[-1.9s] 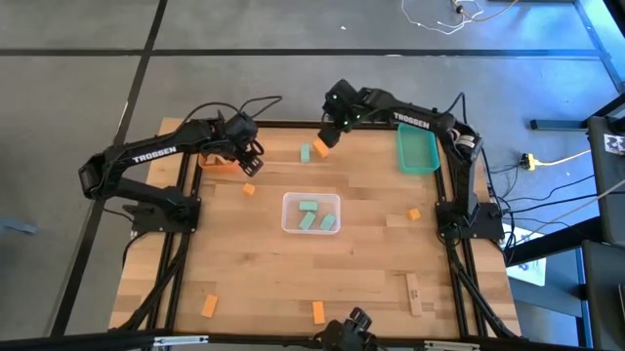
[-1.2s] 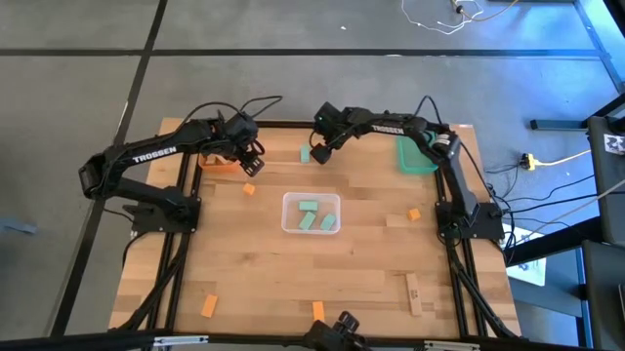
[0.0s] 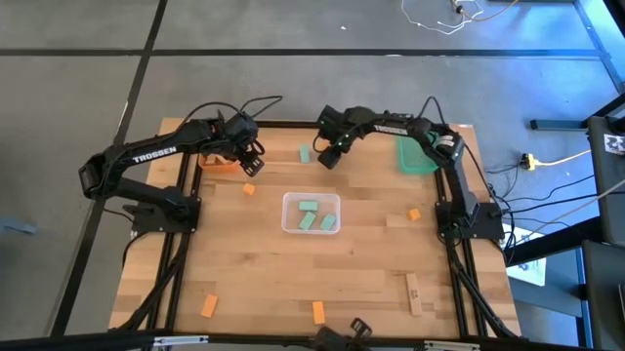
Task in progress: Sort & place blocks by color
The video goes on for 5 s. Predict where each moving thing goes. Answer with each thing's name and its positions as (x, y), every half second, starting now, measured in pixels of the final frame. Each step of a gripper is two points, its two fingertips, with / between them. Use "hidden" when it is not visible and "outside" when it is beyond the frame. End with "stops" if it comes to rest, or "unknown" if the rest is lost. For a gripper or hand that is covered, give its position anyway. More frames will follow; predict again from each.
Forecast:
orange rectangular block: hidden hidden (415, 141) (416, 153) (416, 159) stops
robot's left gripper: (246, 150)/(254, 158) (246, 150)/(254, 158) (250, 147)/(257, 156) (263, 154)/(267, 164) (272, 162)/(274, 172) (259, 164)/(261, 174) (244, 174)/(254, 179) (243, 183)/(253, 189) (244, 186)/(253, 193) (248, 187)/(253, 192) (278, 169)/(281, 175)
robot's right gripper: (331, 158)/(336, 153) (372, 148)/(377, 143) (407, 141)/(414, 137) (414, 161)/(421, 158) (413, 165)/(422, 161) (410, 157)/(427, 151) (406, 129)/(423, 125) (402, 124)/(417, 120) (401, 125)/(416, 121) (401, 125)/(416, 121) (392, 132)/(402, 121)

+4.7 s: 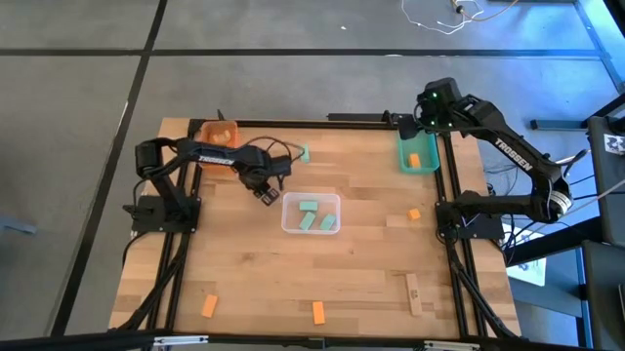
orange cube: hidden hidden (321, 157) (328, 158) (330, 155) (333, 152) (334, 150) (337, 141) (350, 121) hidden hidden
robot's left gripper: (254, 185)/(258, 190) (297, 161)/(298, 167) (320, 156)/(318, 162) (330, 160)/(328, 165) (335, 152)/(334, 157) (337, 151)/(337, 156) (334, 150)/(334, 155) (322, 151)/(323, 159) (309, 139)/(313, 148) (308, 137)/(312, 146) (311, 145)/(312, 154)
robot's right gripper: (401, 125)/(416, 121) (382, 141)/(383, 126) (359, 157)/(355, 139) (336, 168)/(331, 151) (331, 167)/(326, 150) (329, 159)/(326, 144) (329, 158)/(325, 145) (329, 151)/(327, 137) (364, 125)/(372, 117) (399, 137)/(409, 134) (402, 145)/(412, 142)

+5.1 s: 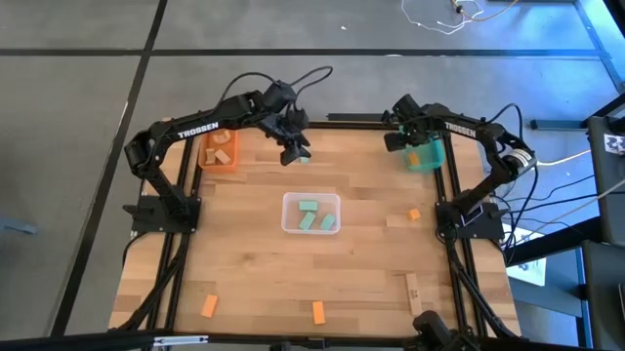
mint green block: (305, 153) (305, 153) (305, 153) (305, 153) hidden hidden hidden (308, 176) (306, 205) (304, 214) (298, 218)
robot's left gripper: (310, 146)/(311, 155) (305, 141)/(307, 150) (298, 148)/(307, 152) (300, 150)/(310, 152) (300, 151)/(310, 152) (300, 157)/(310, 158) (299, 160)/(305, 162) (302, 171)/(305, 176) (297, 209)/(299, 215) (295, 212)/(297, 221) (296, 195)/(299, 206)
robot's right gripper: (401, 145)/(413, 143) (395, 142)/(408, 139) (388, 113)/(401, 109) (386, 109)/(399, 103) (385, 109)/(397, 103) (382, 111)/(394, 104) (382, 111)/(393, 105) (374, 126)/(380, 115) (375, 150)/(370, 137) (376, 157)/(371, 144) (393, 162)/(401, 153)

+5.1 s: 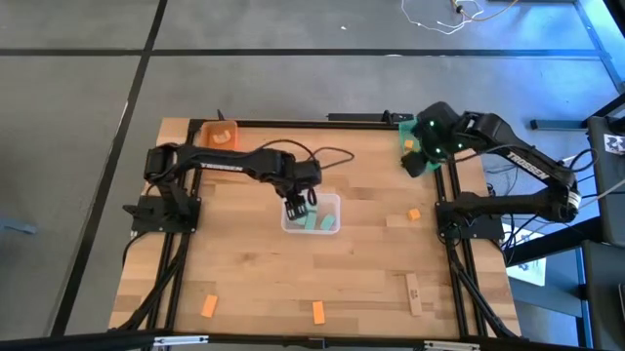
orange cube: (414, 214) (414, 214) (414, 214) (414, 214) (414, 214) (414, 214) (412, 214) (384, 193) hidden (416, 148) (420, 145)
robot's left gripper: (296, 192)/(299, 202) (295, 178)/(298, 189) stops
robot's right gripper: (401, 166)/(411, 159) (423, 199)/(438, 194) (413, 208)/(425, 204) (411, 214)/(424, 211) (411, 215)/(424, 210) (404, 218)/(415, 212) (403, 215)/(410, 211) (376, 199)/(381, 194) (383, 167)/(388, 161) (412, 145)/(419, 141) (418, 144)/(427, 140)

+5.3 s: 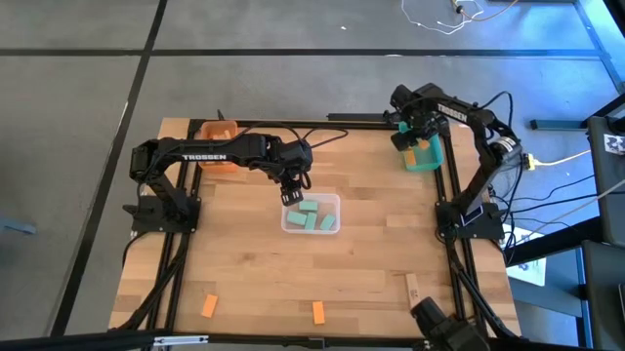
orange cube: (423, 143) (422, 145) (417, 156) (413, 156) stops
robot's left gripper: (295, 176)/(298, 187) (295, 175)/(298, 187) (295, 175)/(298, 187) (294, 175)/(298, 186) (277, 179)/(283, 189) (234, 221)/(245, 229) (210, 264)/(224, 267) (204, 290)/(217, 292) (204, 297)/(216, 301) stops
robot's right gripper: (416, 145)/(425, 141) (415, 145)/(424, 140) (404, 145)/(415, 140) (401, 149)/(412, 143) (401, 139)/(412, 133) (389, 128)/(398, 120) (378, 128)/(383, 119) (374, 145)/(372, 134) stops

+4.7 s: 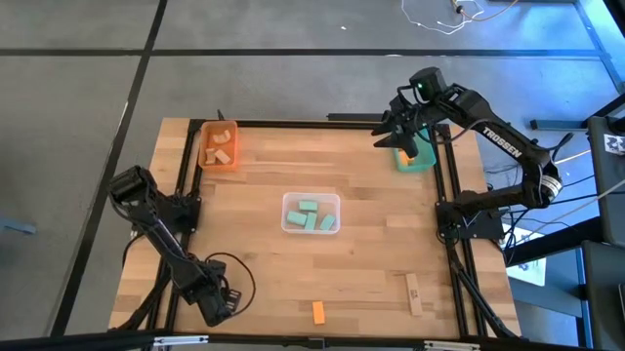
flat orange block: hidden hidden hidden hidden (289, 209) (293, 202) (298, 200) (305, 199) (313, 194) (314, 192) (315, 185)
robot's left gripper: (208, 298)/(219, 302) (208, 304)/(220, 308) (216, 301)/(223, 304) (246, 258)/(252, 261) (277, 217)/(280, 221) (297, 198)/(299, 201) (301, 195)/(302, 198) (310, 192)/(310, 195) (317, 189)/(316, 192) (318, 188)/(318, 192) (306, 188)/(307, 194)
robot's right gripper: (373, 146)/(371, 135) (373, 146)/(371, 135) (373, 146)/(371, 135) (372, 144)/(371, 132) (361, 162)/(354, 147) (338, 179)/(329, 165) (318, 191)/(310, 180) (315, 196)/(306, 186) (315, 201)/(306, 191) (312, 196)/(309, 193) (314, 189)/(312, 185)

